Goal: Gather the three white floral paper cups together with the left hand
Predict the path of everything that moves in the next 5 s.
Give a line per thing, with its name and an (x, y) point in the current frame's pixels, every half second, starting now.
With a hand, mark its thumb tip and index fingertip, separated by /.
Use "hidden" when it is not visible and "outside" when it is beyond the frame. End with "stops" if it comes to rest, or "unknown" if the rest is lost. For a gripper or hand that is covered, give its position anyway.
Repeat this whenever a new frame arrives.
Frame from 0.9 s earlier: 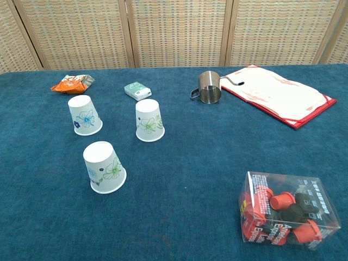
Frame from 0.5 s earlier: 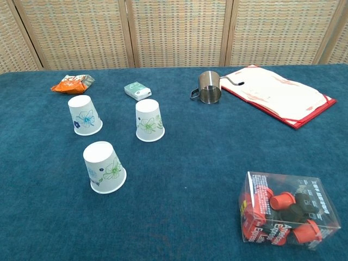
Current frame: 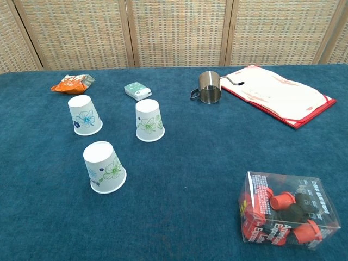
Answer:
white paper cup with green flower: (149, 121) (149, 121) (149, 121) (149, 121) (149, 119) (145, 117) (127, 112) (114, 116) (110, 117) stops
five-fingered robot hand: outside (116, 102)/(148, 47) (132, 119)/(157, 80) (140, 125)/(158, 98) (146, 122)/(156, 101) (145, 119)/(153, 100) (127, 114)/(134, 94) (112, 117)/(120, 98) (109, 111)/(124, 78) (95, 112)/(127, 63) (86, 146)/(129, 101)

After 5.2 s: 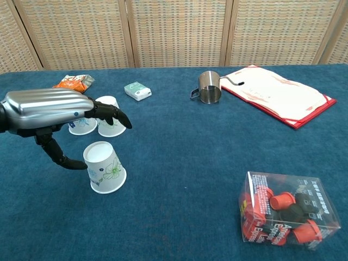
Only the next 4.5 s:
white paper cup with green and blue flowers: (104, 167) (104, 167) (103, 167) (90, 137) (71, 89) (72, 79) (79, 81) (83, 84) (84, 85) (85, 86)
five-fingered robot hand: (86, 166)/(131, 128) (94, 173)/(127, 146) (99, 175)/(115, 156) (89, 142)/(100, 124) (71, 88)/(76, 72) (71, 75)/(75, 61) (78, 77)/(81, 63) (81, 81)/(86, 66) (80, 80)/(90, 59) (78, 74)/(94, 41)

